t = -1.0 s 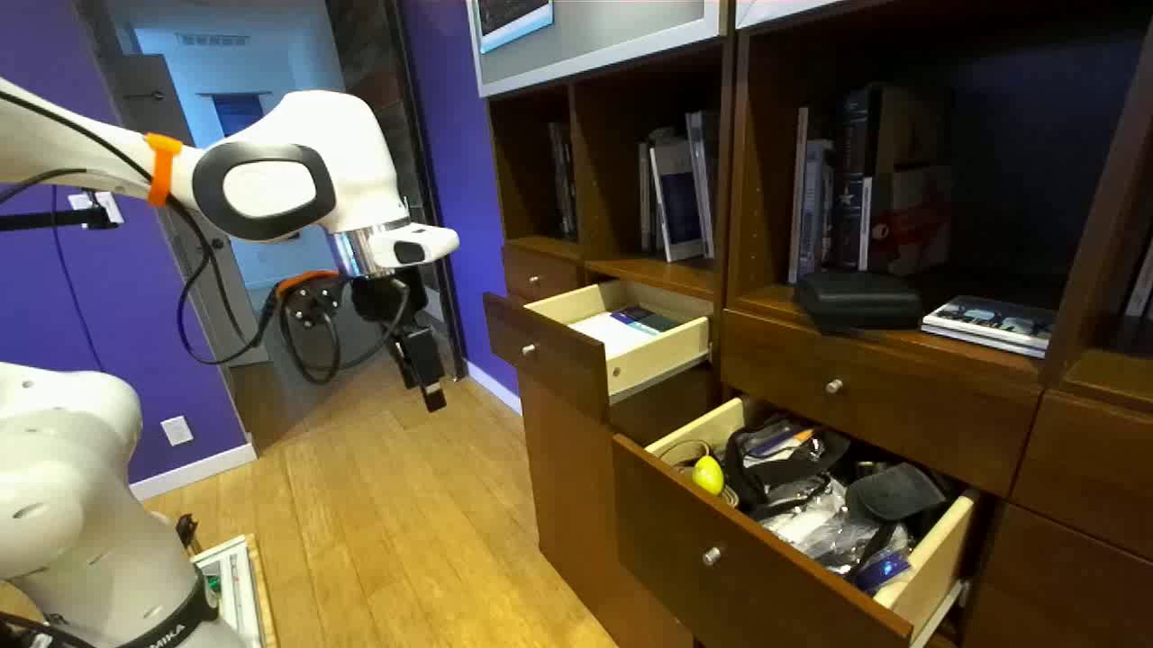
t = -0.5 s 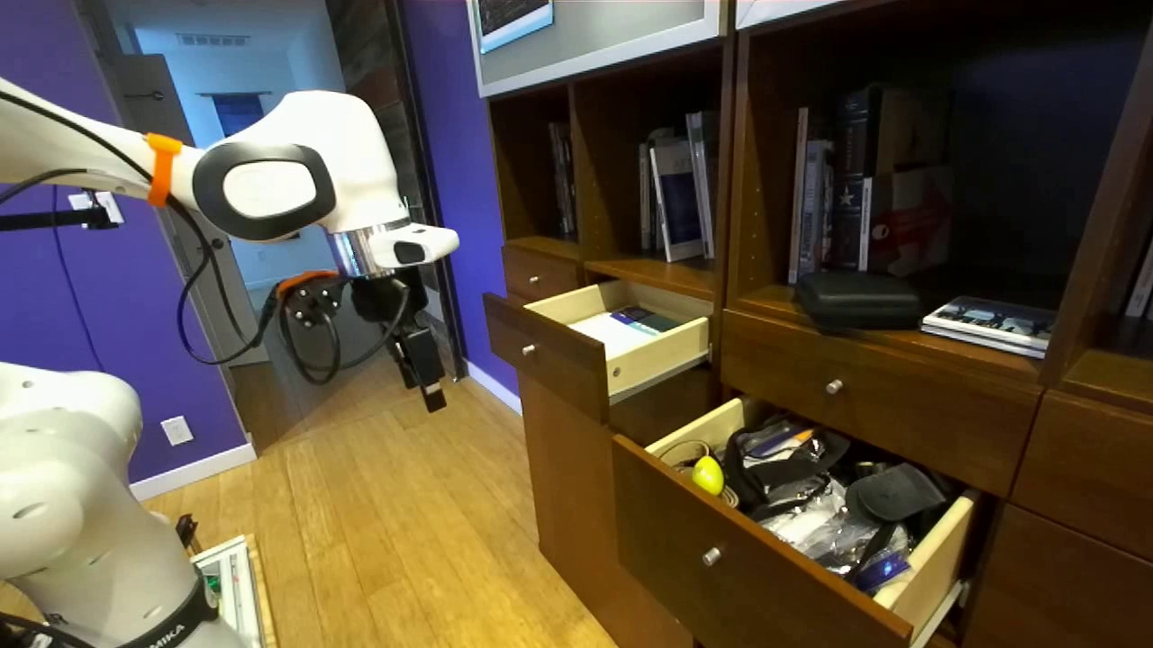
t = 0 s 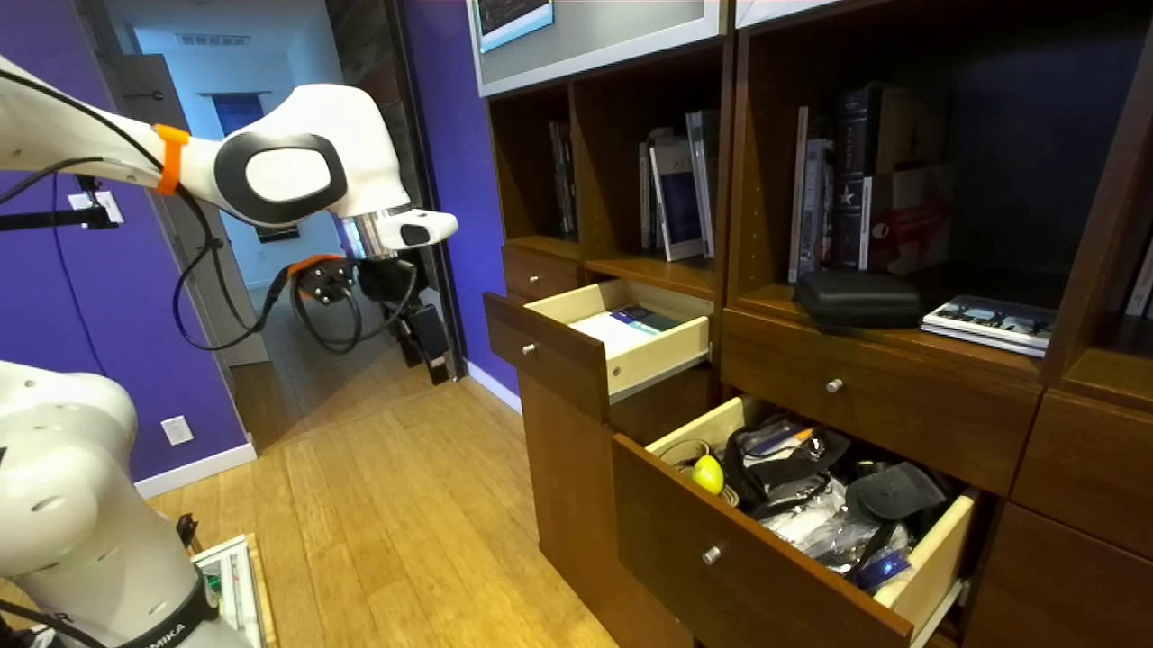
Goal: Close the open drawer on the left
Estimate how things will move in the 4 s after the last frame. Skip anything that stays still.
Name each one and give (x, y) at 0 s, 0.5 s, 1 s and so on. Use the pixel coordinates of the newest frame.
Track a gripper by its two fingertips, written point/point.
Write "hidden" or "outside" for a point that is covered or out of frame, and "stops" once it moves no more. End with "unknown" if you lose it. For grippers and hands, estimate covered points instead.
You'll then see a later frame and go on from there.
wooden drawer with papers: (596, 342) (596, 342) (597, 342) (605, 340) (623, 331) (633, 325) (642, 321) stops
gripper: (442, 383)/(419, 367) (466, 348)/(442, 335) (516, 338)/(492, 325) (552, 338)/(526, 326) (586, 331)/(558, 319) (621, 322)/(592, 311) (642, 313)/(613, 303) (626, 329)/(598, 319) (573, 323)/(544, 313)

